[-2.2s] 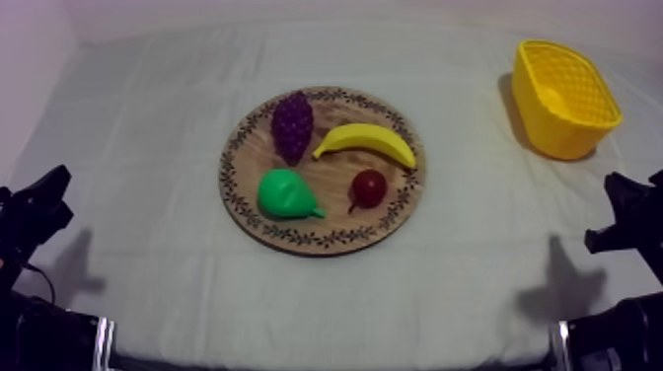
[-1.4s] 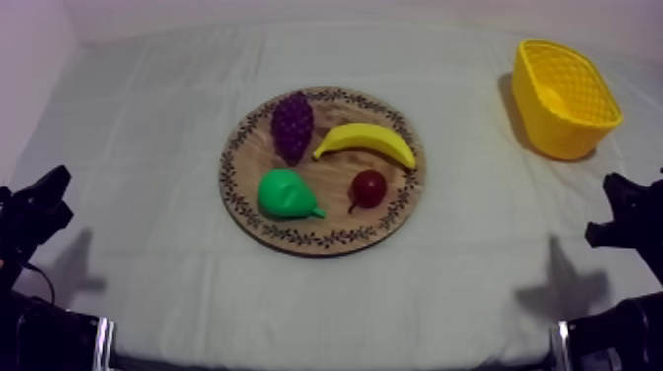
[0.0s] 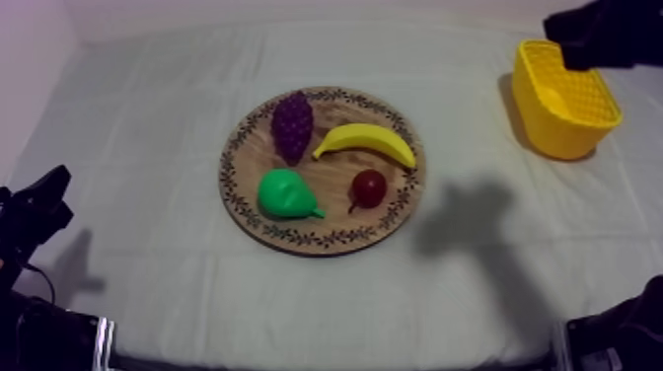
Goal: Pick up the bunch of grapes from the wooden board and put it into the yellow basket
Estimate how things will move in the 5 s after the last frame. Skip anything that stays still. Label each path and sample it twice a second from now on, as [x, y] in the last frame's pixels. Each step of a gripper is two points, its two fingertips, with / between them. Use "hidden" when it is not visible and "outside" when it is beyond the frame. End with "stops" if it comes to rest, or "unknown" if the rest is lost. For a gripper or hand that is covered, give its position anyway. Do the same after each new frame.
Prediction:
purple bunch of grapes: [292, 127] [292, 127] [292, 127] [292, 127] [292, 127] [292, 127] [292, 127] [292, 127] [293, 127] [330, 107] [416, 60]
robot's right gripper: [557, 35]/[558, 34] outside outside [308, 2]/[309, 2] [295, 49]/[298, 48] [276, 58]/[324, 44] [264, 80]/[333, 58] [274, 114]/[332, 90] [281, 129]/[323, 111] [290, 113]/[330, 97] [342, 48]/[386, 33]

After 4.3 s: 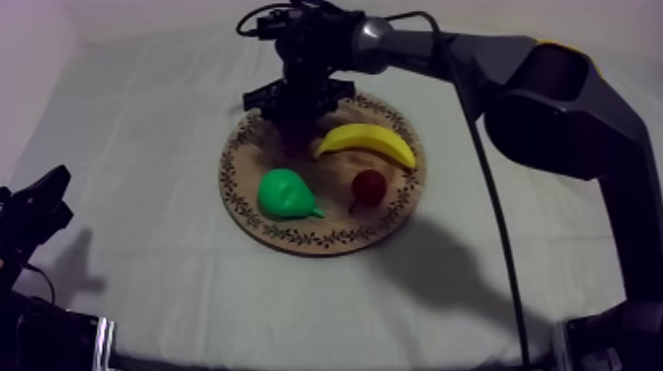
purple bunch of grapes: [295, 126] [381, 79] [467, 32] [535, 17] [576, 52] [591, 79] [566, 94] [560, 106] stops
robot's right gripper: [285, 123]/[323, 107] [313, 78]/[356, 62] [417, 9]/outside outside [581, 32]/[620, 28] [577, 76]/[613, 73] [553, 77]/[595, 74] [557, 72]/[601, 68] [590, 64]/[628, 60] [595, 96]/[632, 80] [602, 142]/[636, 124]

